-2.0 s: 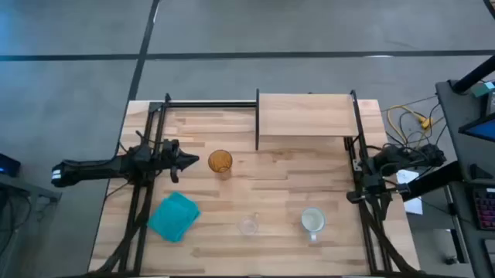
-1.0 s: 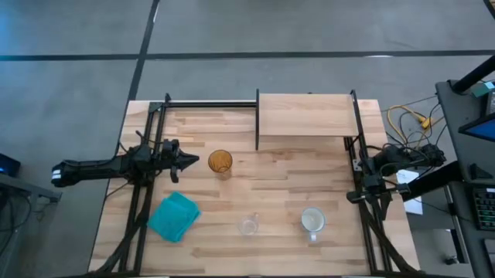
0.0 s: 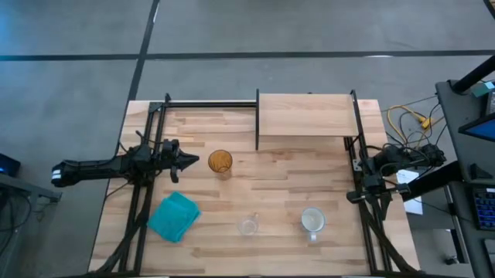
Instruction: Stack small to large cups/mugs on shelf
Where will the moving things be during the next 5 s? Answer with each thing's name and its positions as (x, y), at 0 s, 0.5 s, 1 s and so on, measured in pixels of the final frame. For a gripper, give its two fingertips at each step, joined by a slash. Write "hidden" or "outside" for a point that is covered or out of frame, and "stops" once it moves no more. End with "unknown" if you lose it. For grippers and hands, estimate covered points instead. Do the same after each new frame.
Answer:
robot's left gripper: (200, 160)/(200, 160) (200, 160)/(200, 160) (200, 160)/(200, 160) (199, 158)/(199, 158) (199, 157)/(199, 157) (198, 153)/(198, 153) (197, 151)/(197, 151) (197, 154)/(197, 154) (199, 149)/(199, 149) (209, 143)/(209, 143) (222, 133)/(222, 133)
robot's right gripper: (383, 221)/(383, 221) (383, 221)/(383, 221) (383, 221)/(383, 221) (383, 221)/(383, 221) (383, 221)/(383, 221) (362, 209)/(362, 209) (373, 163)/(373, 163) (372, 150)/(372, 150) (352, 152)/(352, 152) (322, 155)/(322, 155) (306, 157)/(306, 157)

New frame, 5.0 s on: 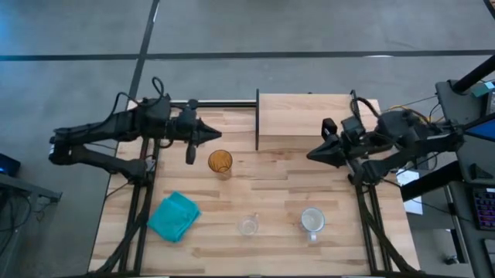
amber plastic tumbler: (221, 164) (221, 164) (221, 164) (221, 164) (221, 164) (221, 164) (221, 164) (221, 164) (223, 163) (235, 140) (250, 121)
robot's left gripper: (222, 133)/(222, 133) (221, 128)/(221, 128) (222, 128)/(222, 128) (232, 135)/(233, 140) (229, 168)/(229, 172) (227, 175)/(229, 179) (226, 168)/(228, 172) (225, 170)/(226, 174) (225, 170)/(225, 170) (233, 143)/(233, 143) (252, 126)/(252, 126)
robot's right gripper: (306, 157)/(306, 157) (288, 168)/(288, 168) (275, 178)/(275, 176) (277, 180)/(277, 176) (289, 178)/(289, 174) (288, 178)/(288, 174) (287, 175)/(288, 172) (287, 175)/(287, 172) (287, 175)/(287, 172) (286, 167)/(286, 163) (299, 155)/(300, 152)

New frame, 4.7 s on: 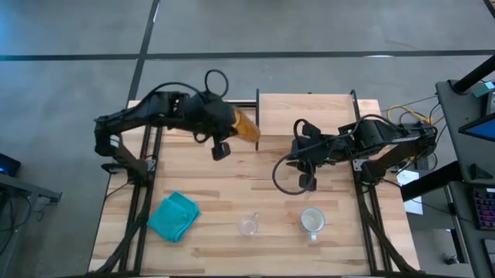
amber plastic tumbler: (242, 126) (255, 117) (266, 111) (268, 112) (269, 111) (271, 109) (271, 105) (273, 103) stops
robot's left gripper: (239, 132)/(239, 132) (261, 122)/(261, 122) (263, 119)/(263, 119) (265, 120)/(265, 120) (265, 117)/(266, 119) (271, 108)/(271, 111) (275, 105)/(276, 108) (279, 104)/(280, 107) (281, 96)/(282, 99) (265, 83)/(266, 87) (228, 82)/(229, 85)
robot's right gripper: (288, 162)/(288, 159) (301, 153)/(303, 151) (301, 145)/(303, 142) (301, 145)/(303, 142) (301, 145)/(303, 142) (302, 145)/(303, 142) (302, 145)/(303, 142) (302, 145)/(303, 142) (302, 144)/(303, 142) (302, 146)/(303, 143) (294, 178)/(295, 176)

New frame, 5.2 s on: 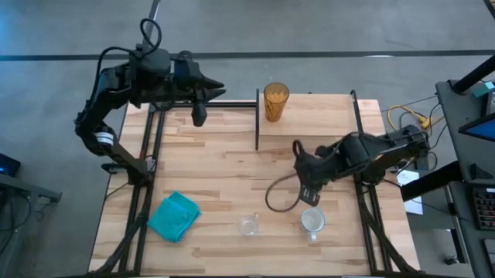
robot's left gripper: (225, 86)/(226, 90) (225, 90)/(226, 94) (226, 96)/(227, 100) stops
robot's right gripper: (304, 184)/(306, 181) (311, 209)/(312, 206) (309, 220)/(311, 218) (304, 227)/(307, 226) (303, 229)/(306, 228) (302, 230)/(305, 228) (296, 229)/(300, 226) (299, 227)/(304, 225) (303, 228)/(308, 226) (299, 227)/(304, 225) (303, 225)/(304, 224)

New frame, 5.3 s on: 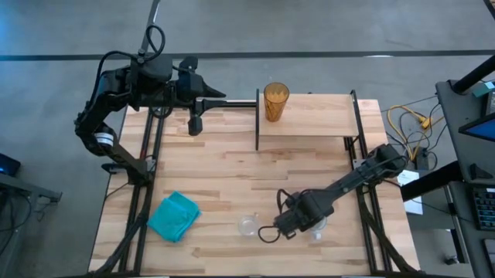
white patterned mug: (315, 221) (316, 207) (312, 185) (311, 164) (314, 145) (318, 126) (315, 115) (306, 109) (309, 111) stops
robot's left gripper: (226, 96)/(227, 101) (226, 96)/(227, 101) (226, 96)/(227, 100) (226, 96)/(227, 100) (236, 95)/(237, 99) (255, 99)/(256, 103) (264, 101)/(265, 104) (253, 81)/(254, 85) stops
robot's right gripper: (305, 224)/(305, 224) (316, 212)/(316, 211) (304, 187)/(304, 187) (313, 160)/(313, 160) (316, 140)/(316, 140) (318, 123)/(318, 123) (316, 121)/(316, 121) (302, 113)/(302, 113) (312, 115)/(312, 115) stops

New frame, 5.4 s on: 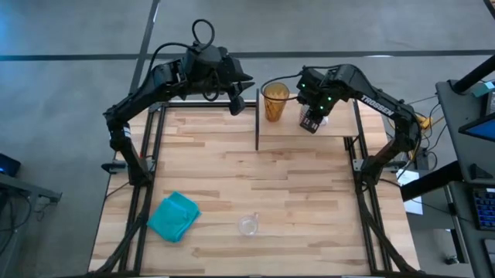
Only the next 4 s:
robot's left gripper: (252, 79)/(254, 82) (252, 79)/(254, 82) (252, 79)/(254, 82) (252, 79)/(254, 82) (248, 79)/(249, 82) (227, 77)/(229, 81) (214, 125)/(215, 128) (223, 191)/(224, 194) (233, 237)/(235, 239)
robot's right gripper: (311, 120)/(312, 118) (310, 116)/(311, 114) (303, 112)/(304, 110) (299, 109)/(300, 107) (301, 112)/(303, 109) (294, 141)/(295, 138) (279, 173)/(279, 170) (283, 190)/(283, 187) (273, 199)/(273, 196)

